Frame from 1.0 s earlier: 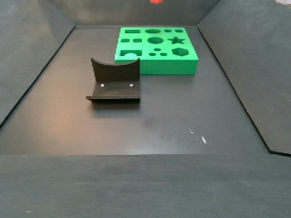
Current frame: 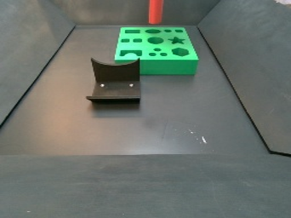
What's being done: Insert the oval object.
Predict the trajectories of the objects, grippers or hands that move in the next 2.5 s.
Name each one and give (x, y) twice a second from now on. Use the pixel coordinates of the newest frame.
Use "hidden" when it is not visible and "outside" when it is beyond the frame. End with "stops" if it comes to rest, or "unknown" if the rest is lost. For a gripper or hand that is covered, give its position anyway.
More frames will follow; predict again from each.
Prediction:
red oval peg: (156, 11) (157, 15) (158, 16) (156, 16) (153, 16) (152, 16)

